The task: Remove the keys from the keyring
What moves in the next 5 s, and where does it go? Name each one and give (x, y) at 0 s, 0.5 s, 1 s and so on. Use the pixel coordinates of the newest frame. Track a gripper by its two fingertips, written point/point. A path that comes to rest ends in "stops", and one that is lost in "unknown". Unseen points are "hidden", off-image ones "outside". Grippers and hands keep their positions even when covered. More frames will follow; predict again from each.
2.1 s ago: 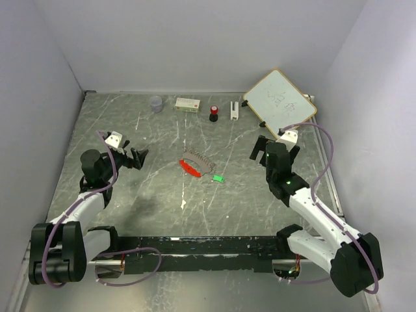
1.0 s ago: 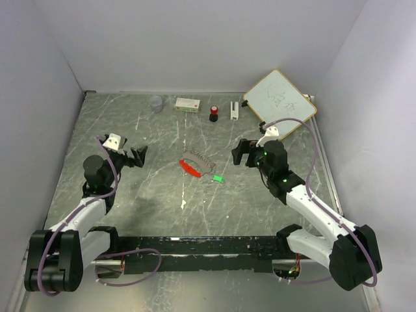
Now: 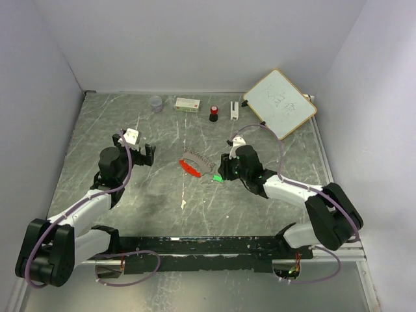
robot's right gripper: (218, 170)/(225, 168) (213, 169)/(220, 167) (214, 167)/(218, 166) (212, 167)/(217, 166) (210, 167)/(215, 166) (207, 168)/(212, 166) (205, 167)/(211, 166) (207, 168)/(212, 166) (207, 167)/(212, 166) (208, 168)/(210, 167) (208, 161)/(208, 161)

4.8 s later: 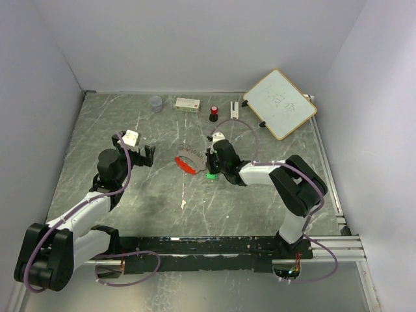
metal keyring holder with red handle: (191, 161) (206, 152) (187, 149) (183, 155) (179, 156) (182, 155) (175, 154) (178, 154) (177, 153) (177, 148) (173, 133)
key with green tag: (211, 176) hidden (184, 145) (180, 150) (177, 151) hidden (174, 150) hidden hidden hidden (172, 132)
robot's left gripper: (135, 139)/(154, 147) (140, 134)/(159, 144) (159, 131)/(172, 147) (162, 136)/(173, 154) (163, 138)/(174, 154) (166, 140)/(174, 152) (171, 143)/(177, 154) (173, 145)/(177, 153) (174, 148)/(176, 151) (174, 150)/(174, 150) (166, 130)/(166, 131)
robot's right gripper: (207, 164)/(207, 164) (201, 135)/(202, 134) (197, 137)/(197, 136) (190, 138)/(190, 137) (185, 141)/(186, 140) (183, 140)/(184, 139) (180, 139)/(181, 138) (178, 139)/(179, 138) (178, 139)/(178, 139) (178, 138)/(179, 138) (197, 138)/(204, 134)

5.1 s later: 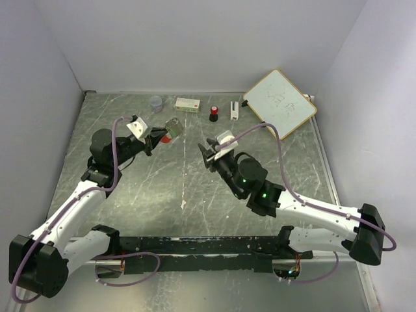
metal keyring holder with red handle: (172, 130) (186, 140) (190, 144) (190, 144) (190, 143) (190, 143) (192, 142) (193, 146) (190, 154) (195, 160) (196, 162)
key with green tag: (172, 132) (185, 142) (189, 145) (190, 146) (190, 147) (189, 146) (193, 139) (198, 133) hidden hidden hidden
robot's left gripper: (166, 130)/(167, 130) (184, 140)/(184, 140) (186, 143)/(186, 143) (185, 142)/(186, 143) (185, 142)/(185, 142) (185, 142)/(185, 143) (184, 141)/(184, 142) (177, 133)/(191, 153) (172, 127)/(187, 146) (174, 127)/(184, 139) (180, 133)/(190, 148)
robot's right gripper: (199, 143)/(206, 139) (187, 154)/(196, 146) (191, 148)/(198, 142) (190, 149)/(196, 144) (186, 150)/(193, 145) (186, 147)/(189, 144) (191, 140)/(192, 139) (196, 127)/(198, 127) (194, 137)/(195, 137) (197, 149)/(198, 148) (198, 147)/(199, 147)

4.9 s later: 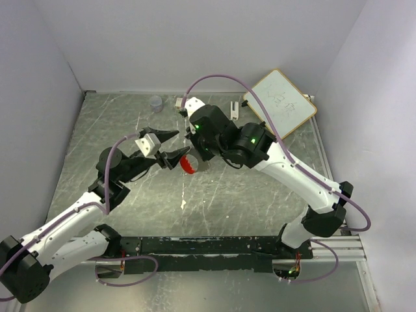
robot's left gripper: (179, 131)/(189, 146) (181, 136)/(190, 149) (183, 132)/(192, 146) (186, 133)/(194, 146) (191, 138)/(195, 146) (194, 143)/(194, 143) (190, 138)/(190, 138) (187, 141)/(192, 150) (189, 146)/(193, 154) (188, 140)/(196, 155) (190, 138)/(198, 156)

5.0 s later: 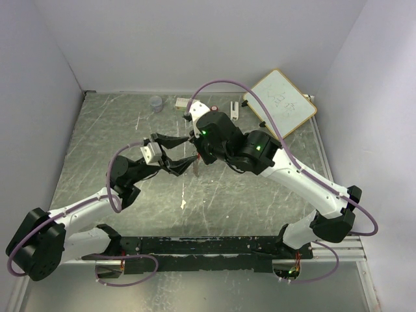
metal keyring holder with red handle: (197, 162) (197, 161) (196, 164) (197, 165) (195, 159) (191, 156) (189, 154) (187, 153) (180, 154) (180, 159) (175, 156)
robot's left gripper: (190, 138)/(198, 155) (191, 139)/(197, 151) (194, 137)/(198, 146) (198, 143)/(198, 143) (197, 142)/(197, 142) (192, 136)/(192, 136) (190, 138)/(190, 138) (183, 138)/(183, 138) (181, 138)/(181, 138) (174, 135)/(174, 135) (168, 132)/(168, 132)
robot's right gripper: (199, 149)/(200, 149) (199, 150)/(200, 149) (199, 150)/(200, 149) (199, 150)/(200, 149) (200, 150)/(201, 149) (200, 151)/(201, 150) (199, 153)/(200, 152) (193, 154)/(194, 153) (182, 156)/(183, 156) (179, 157)/(179, 156) (177, 152)/(178, 152)

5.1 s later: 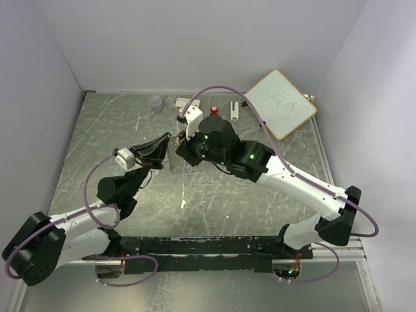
metal keyring holder with red handle: (174, 155) (173, 151) (173, 148) (178, 151) (183, 155) (182, 156) (177, 156) (179, 156) (184, 157) (186, 158) (192, 162)
key with green tag: hidden hidden (180, 138) (181, 137) hidden hidden (187, 147) (187, 146) (188, 142) hidden hidden
robot's left gripper: (168, 132)/(168, 132) (167, 131)/(167, 131) (168, 130)/(168, 130) (173, 131)/(173, 131) (179, 135)/(179, 135) (175, 136)/(175, 136) (174, 138)/(174, 138) (175, 140)/(175, 140) (180, 139)/(180, 139) (184, 142)/(184, 142) (187, 139)/(192, 149)
robot's right gripper: (177, 152)/(178, 151) (178, 148)/(179, 147) (180, 143)/(181, 142) (183, 143)/(184, 142) (185, 143)/(186, 143) (187, 146)/(188, 145) (187, 152)/(188, 151) (188, 150)/(189, 149) (188, 146)/(189, 145) (187, 145)/(188, 145) (191, 145)/(192, 144)

